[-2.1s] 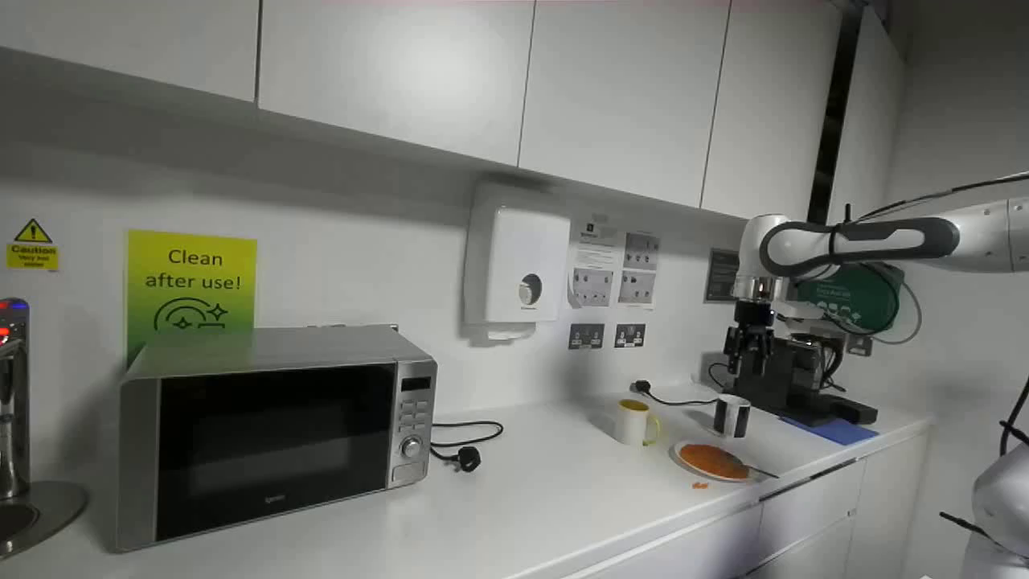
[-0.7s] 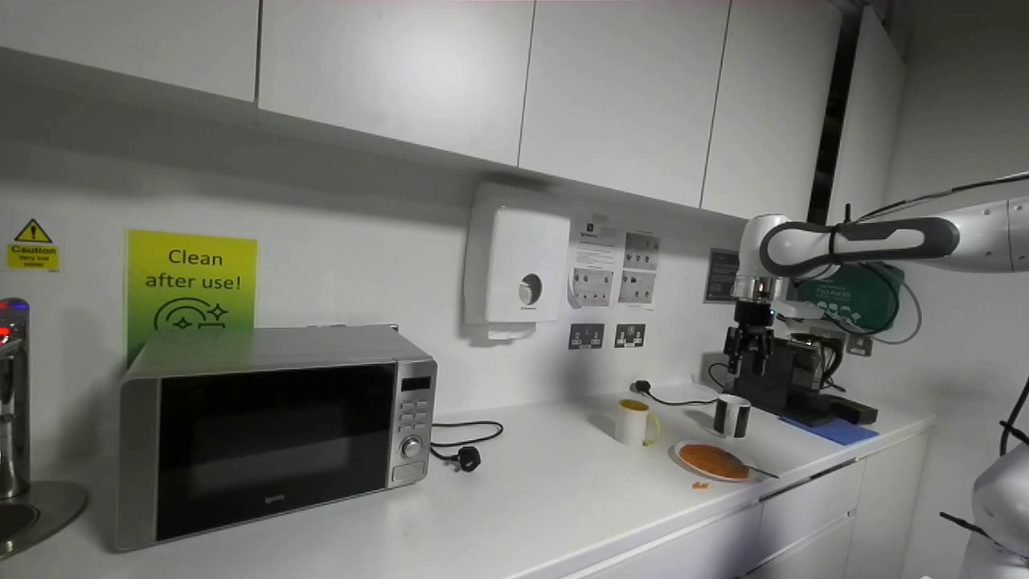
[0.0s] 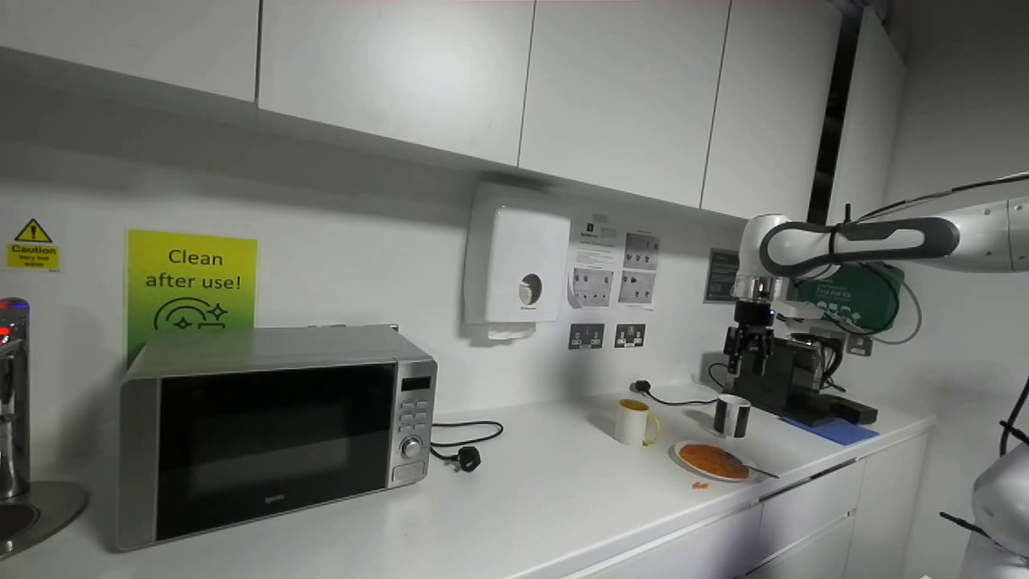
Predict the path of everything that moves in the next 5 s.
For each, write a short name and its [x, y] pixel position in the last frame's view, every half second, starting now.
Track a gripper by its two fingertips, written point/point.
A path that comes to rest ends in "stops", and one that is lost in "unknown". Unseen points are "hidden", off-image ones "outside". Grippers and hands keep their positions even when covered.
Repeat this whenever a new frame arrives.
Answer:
gripper: [756, 374]/[733, 376] [762, 382]/[735, 383] [777, 390]/[748, 393] [786, 406]/[761, 414] [788, 412]/[763, 419] [793, 426]/[768, 435] [797, 442]/[774, 452] [778, 453]/[756, 462] [780, 462]/[758, 471] [784, 464]/[763, 474] [789, 468]/[769, 478]

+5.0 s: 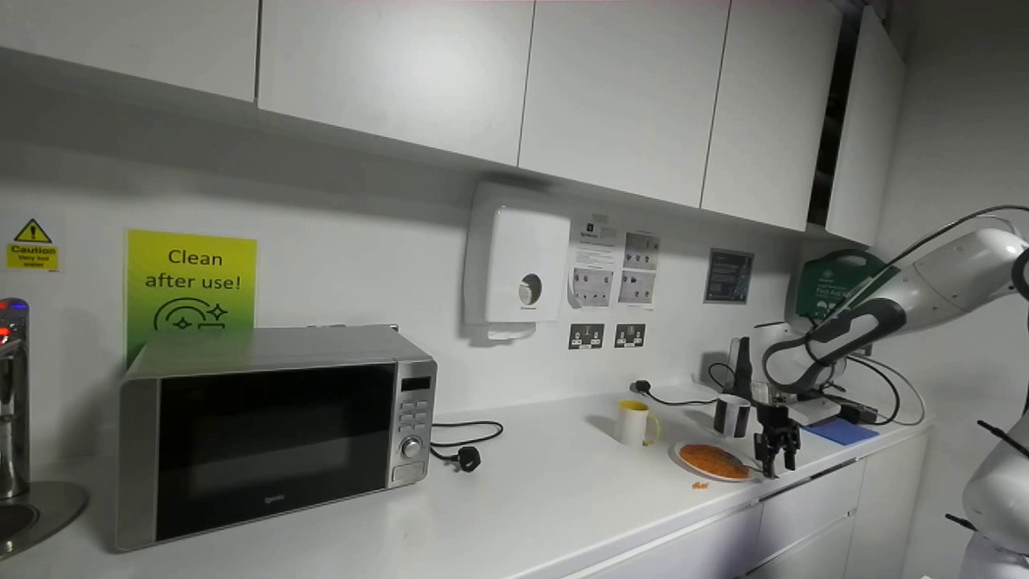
metal spoon: [748, 465] [749, 464] [749, 463] [749, 460] [751, 452] [763, 445] [780, 442] [784, 444] [774, 454] [770, 461] [769, 464]
gripper: [789, 468]/[769, 478] [783, 475]/[775, 479] [781, 477]/[778, 479] [786, 478]/[783, 479] [783, 466]/[781, 468] [798, 451]/[795, 453] [825, 443]/[823, 444] [824, 438]/[822, 439] [810, 444]/[807, 445] [805, 452]/[803, 453] [802, 455]/[800, 455]

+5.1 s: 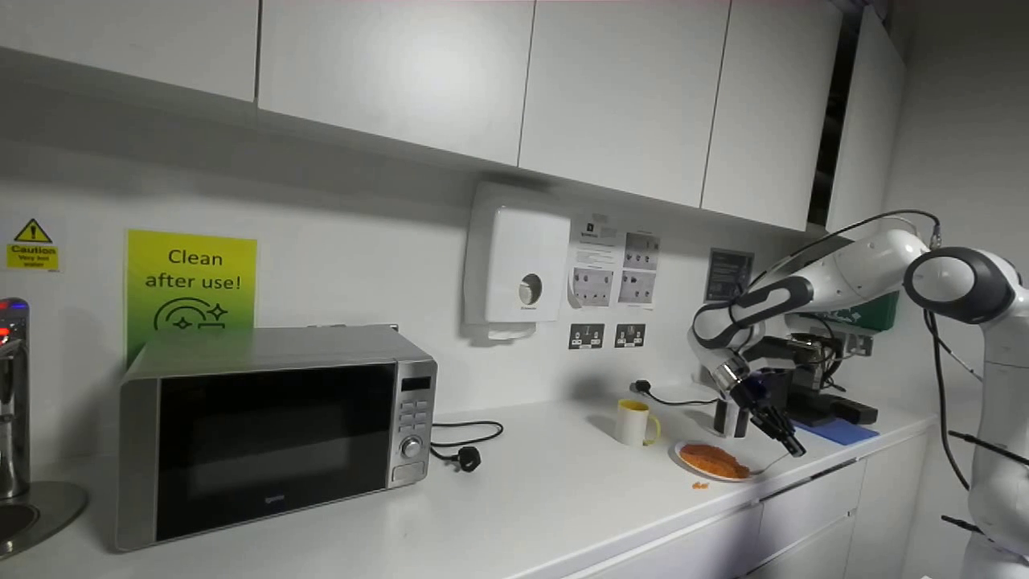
metal spoon: [769, 465] [763, 467] [759, 468] [756, 468] [750, 467] [742, 464] [732, 462] [724, 461] [722, 459] [720, 456] [717, 449]
gripper: [802, 455]/[799, 456] [797, 456]/[795, 457] [792, 457]/[790, 458] [791, 459]/[788, 460] [789, 460]/[787, 461] [777, 462]/[775, 463] [767, 464]/[765, 465] [760, 466]/[759, 468] [757, 465]/[756, 466] stops

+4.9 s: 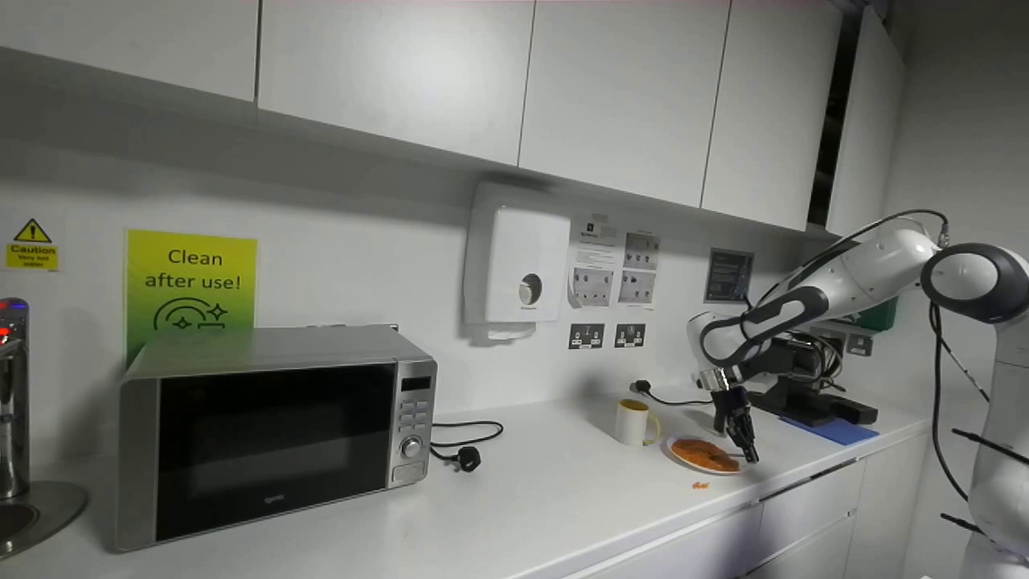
metal spoon: [717, 452] [716, 442] [716, 434] [716, 427] [716, 421] [716, 414] [717, 408] [713, 403] [707, 398] [702, 394] [698, 392]
gripper: [754, 461]/[753, 463] [752, 451]/[751, 453] [752, 444]/[750, 445] [751, 438]/[750, 439] [751, 432]/[750, 434] [753, 427]/[752, 429] [753, 420]/[752, 421] [750, 414]/[748, 415] [745, 410]/[744, 411] [736, 405]/[734, 407] [729, 403]/[727, 404]

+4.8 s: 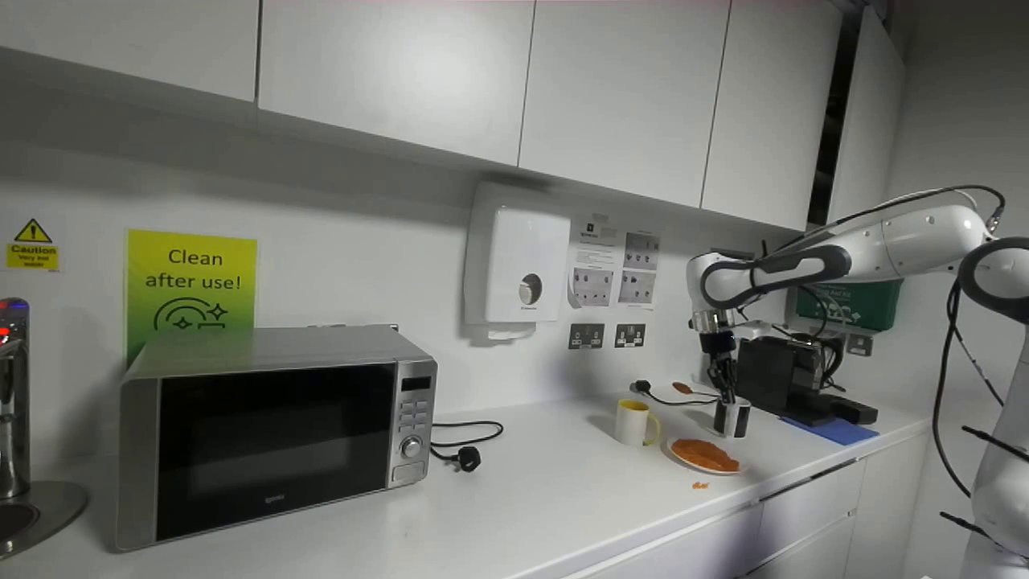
metal spoon: [698, 392] [698, 392] [695, 390] [692, 388] [688, 387] [682, 386] [676, 386] [669, 385] [663, 386] [657, 389] [652, 392]
gripper: [730, 404]/[728, 405] [730, 402]/[728, 404] [730, 399]/[728, 401] [724, 398]/[722, 398] [720, 396]/[718, 397] [714, 396]/[712, 397] [707, 396]/[705, 397] [701, 395]/[699, 395] [694, 395]/[692, 396] [688, 398]/[686, 399] [683, 402]/[680, 403]

